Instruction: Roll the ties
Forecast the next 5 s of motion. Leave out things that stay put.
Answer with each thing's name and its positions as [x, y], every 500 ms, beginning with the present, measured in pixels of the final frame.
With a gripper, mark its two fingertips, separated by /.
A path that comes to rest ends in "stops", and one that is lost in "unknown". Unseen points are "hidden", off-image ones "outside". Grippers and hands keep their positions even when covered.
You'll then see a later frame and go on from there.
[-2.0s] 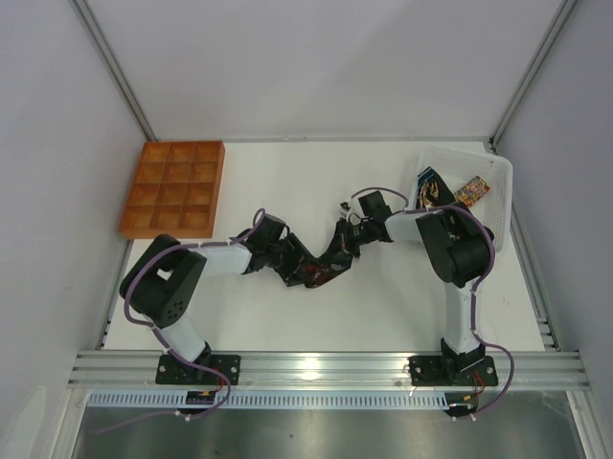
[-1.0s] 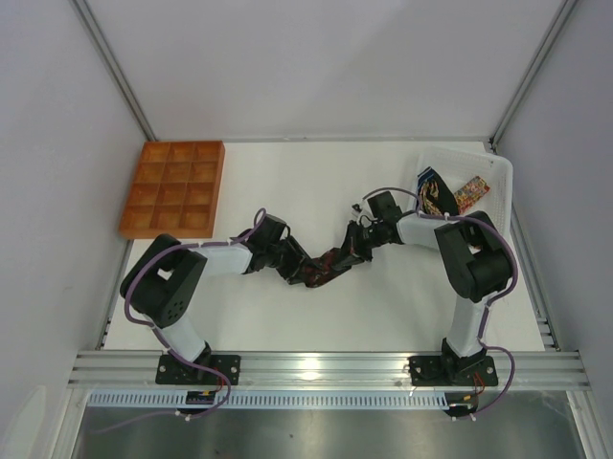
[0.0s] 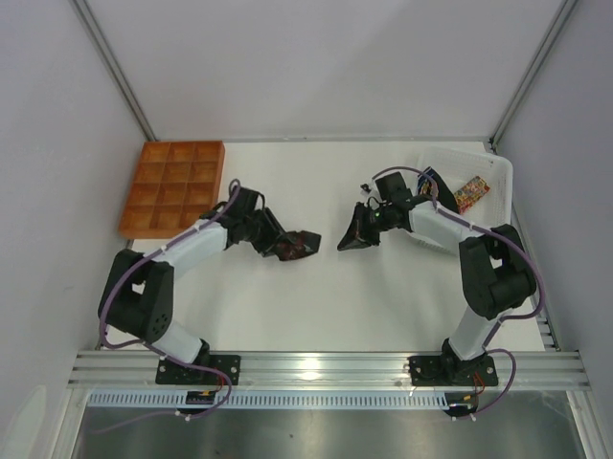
dark red patterned rolled tie: [298, 246] [219, 170] [204, 195] [197, 191] [194, 185] [194, 210] [192, 209] [192, 205] [192, 209] [192, 213] [193, 215]
robot's left gripper: [286, 250]/[294, 243] [216, 174]/[221, 164] [198, 206]/[202, 196] [191, 197]/[194, 187] [188, 177]/[190, 166] [188, 218]/[191, 207] [186, 219]/[188, 209] [190, 219]/[193, 209] [191, 228]/[194, 220] [194, 227]/[196, 219] [196, 232]/[199, 216]

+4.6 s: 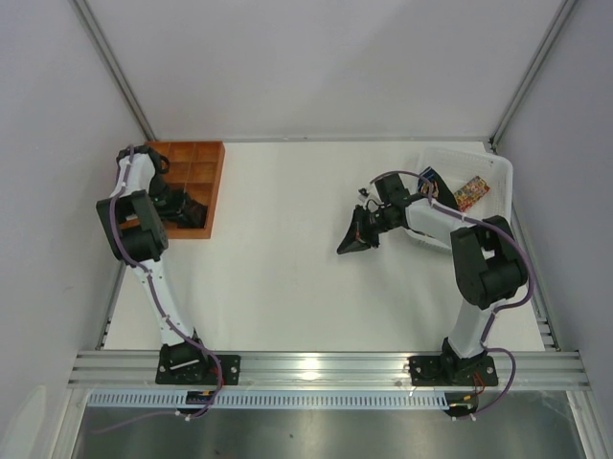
robot's left gripper: [194, 227]/[196, 219] [197, 232]/[199, 216] [196, 232]/[198, 212] [191, 230]/[194, 205] [196, 222]/[201, 202] [200, 217]/[202, 205] [195, 214]/[196, 207] [196, 216]/[197, 209] [192, 216]/[195, 196] [181, 211]/[204, 190] [175, 201]/[207, 197]

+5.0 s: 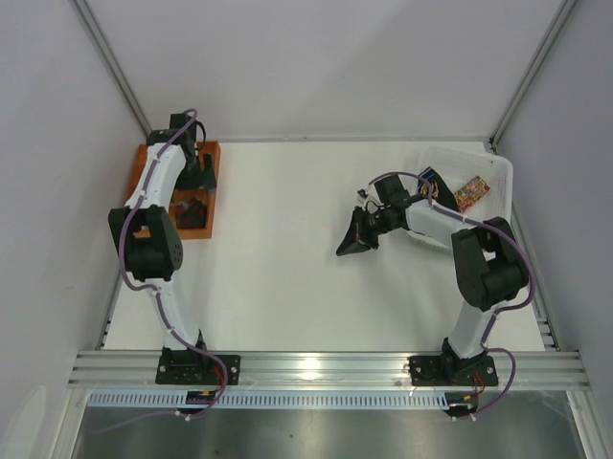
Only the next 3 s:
robot's left gripper: [175, 201]/[207, 197] [174, 205]/[205, 206] [173, 215]/[204, 215] [178, 217]/[200, 217] [174, 217]/[204, 217] [178, 207]/[211, 200] [253, 260]/[283, 252]
robot's right gripper: [337, 253]/[337, 253] [337, 255]/[337, 255] [336, 256]/[336, 256] [336, 256]/[336, 256] [335, 257]/[335, 257] [337, 256]/[337, 256] [347, 238]/[373, 246]

